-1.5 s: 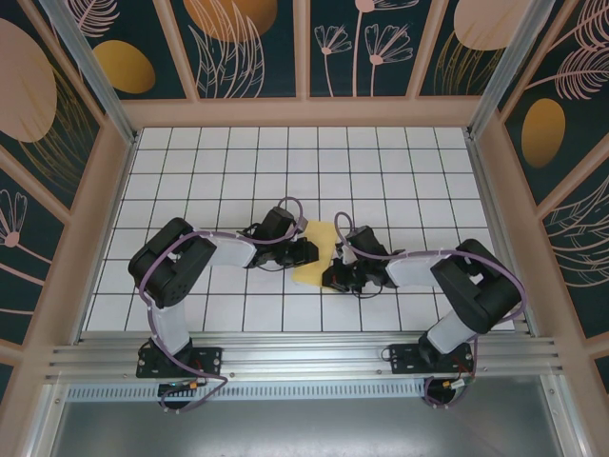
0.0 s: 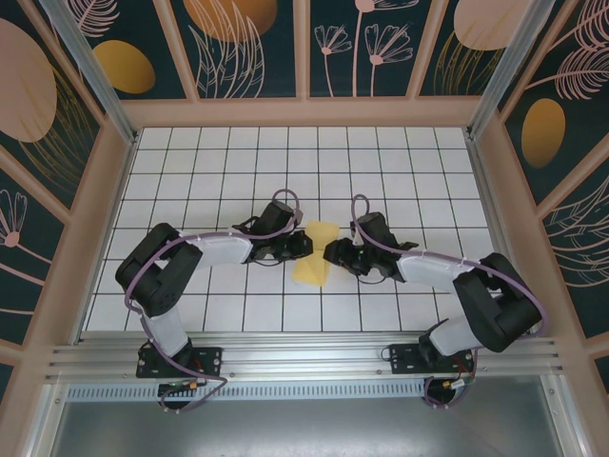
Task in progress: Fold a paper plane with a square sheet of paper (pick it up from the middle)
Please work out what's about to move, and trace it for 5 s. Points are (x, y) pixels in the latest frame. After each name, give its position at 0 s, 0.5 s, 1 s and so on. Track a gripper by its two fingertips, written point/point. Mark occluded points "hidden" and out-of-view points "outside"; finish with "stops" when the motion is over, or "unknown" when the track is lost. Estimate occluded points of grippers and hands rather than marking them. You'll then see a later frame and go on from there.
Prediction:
robot's left gripper: (309, 250)/(312, 250) (309, 253)/(312, 253) (308, 254)/(312, 254) (313, 248)/(316, 247) (307, 254)/(310, 253) (299, 246)/(302, 245) (300, 240)/(304, 239) (308, 251)/(311, 250) stops
robot's right gripper: (325, 256)/(336, 262) (322, 263)/(323, 263) (317, 272)/(317, 272) (317, 272)/(317, 272) (317, 273)/(317, 273) (316, 273)/(317, 273) (315, 272)/(316, 272) (315, 271)/(315, 272) (308, 266)/(309, 266) (310, 270)/(311, 270) (314, 279)/(314, 279)

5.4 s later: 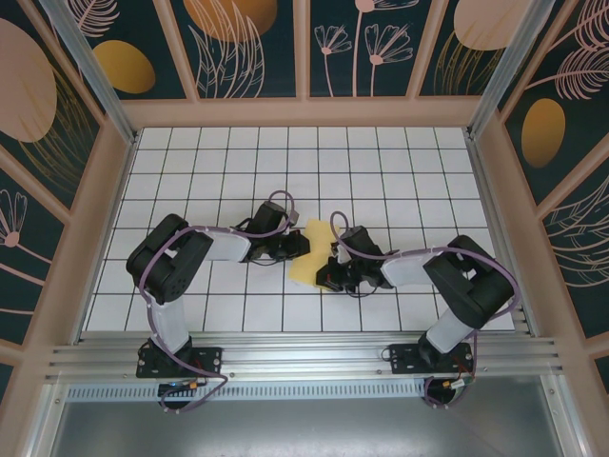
yellow paper sheet: (315, 253) (314, 253) (314, 252) (314, 251) (314, 252) (313, 253) (312, 253) (312, 247) (336, 230) (330, 237) (315, 249)
robot's left gripper: (307, 251)/(310, 250) (306, 250)/(310, 249) (305, 245)/(310, 243) (305, 246)/(309, 245) (304, 250)/(308, 249) (304, 252)/(308, 250) (304, 251)/(308, 250) (302, 237)/(308, 235) (263, 225)/(272, 221) (215, 230)/(225, 223) (203, 234)/(214, 228)
robot's right gripper: (316, 284)/(316, 284) (323, 266)/(330, 269) (318, 255)/(328, 260) (319, 253)/(329, 260) (318, 252)/(329, 260) (316, 253)/(325, 260) (316, 257)/(321, 261) (319, 258)/(320, 258) (335, 229)/(335, 229) (330, 246)/(330, 246) (289, 255)/(303, 254)

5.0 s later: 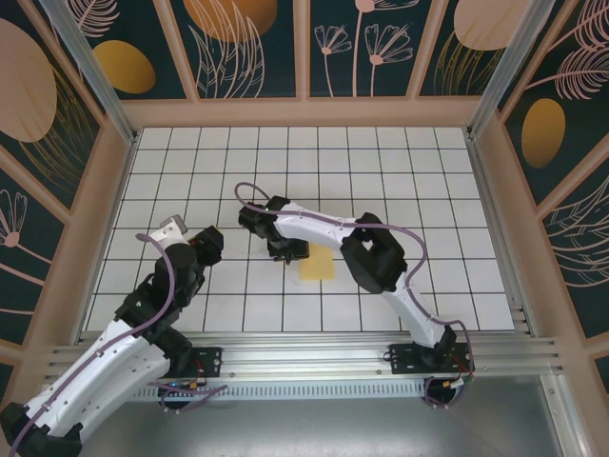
yellow paper sheet: (315, 249) (315, 249) (315, 249) (315, 249) (315, 249) (315, 249) (315, 249) (311, 252) (305, 258) stops
robot's left gripper: (203, 235)/(214, 228) (270, 239)/(276, 237) (304, 245)/(308, 243) (303, 248)/(308, 247) (300, 253)/(304, 252) (300, 254)/(304, 253) (300, 254)/(304, 253) (296, 254)/(303, 253) (290, 252)/(302, 254) (298, 275)/(313, 286) (303, 276)/(316, 288)
robot's right gripper: (290, 256)/(303, 254) (337, 240)/(351, 246) (336, 257)/(346, 262) (328, 258)/(339, 264) (326, 261)/(337, 267) (322, 258)/(332, 264) (322, 253)/(330, 258) (323, 246)/(325, 248) (317, 258)/(317, 258) stops

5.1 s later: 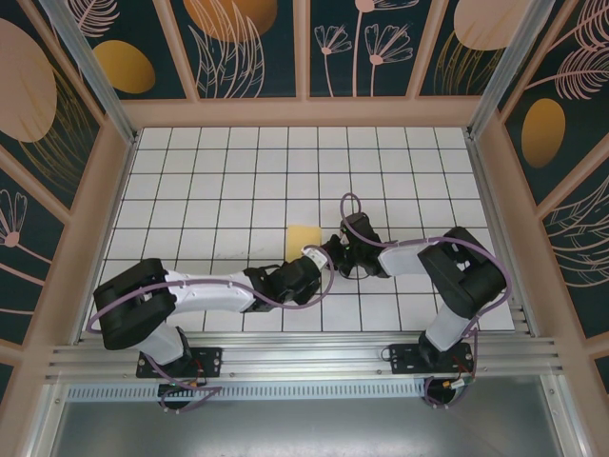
robot's left gripper: (304, 273)/(314, 282) (306, 272)/(307, 273) (310, 274)/(311, 274) (309, 275)/(310, 276) (304, 272)/(305, 272) (299, 264)/(300, 264) (297, 263)/(298, 263) stops
robot's right gripper: (315, 258)/(316, 258) (316, 259)/(317, 259) (321, 244)/(325, 248) (311, 237)/(311, 237) (313, 241)/(314, 241) stops

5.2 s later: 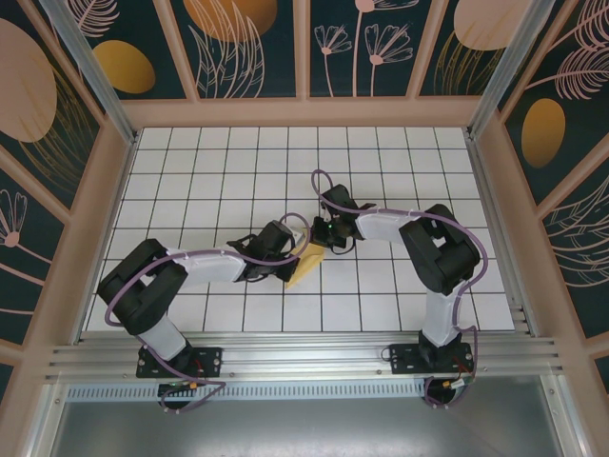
robot's right gripper: (313, 241)/(314, 242) (312, 241)/(313, 241) (312, 241)/(313, 241) (312, 241)/(313, 241) (321, 251)/(321, 251) (307, 266)/(307, 266) (306, 265)/(306, 266) (306, 264)/(307, 265) (307, 266)/(308, 266) (309, 242)/(310, 243) (310, 242)/(311, 242)

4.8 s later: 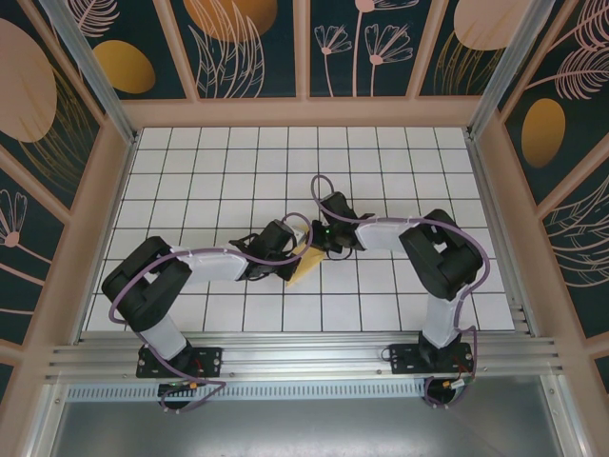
robot's left gripper: (293, 262)/(294, 263) (293, 261)/(294, 262) (294, 263)/(294, 263) (293, 262)/(294, 262) (294, 262)/(294, 262) (294, 262)/(295, 263) (295, 261)/(296, 262) (295, 261)/(296, 262) (294, 260)/(297, 262) (306, 250)/(308, 250) (306, 267)/(308, 267)
robot's right gripper: (310, 242)/(310, 242) (310, 242)/(311, 242) (310, 242)/(311, 242) (310, 242)/(311, 242) (310, 242)/(311, 242) (310, 242)/(311, 242) (317, 247)/(317, 248) (306, 262)/(306, 262) stops

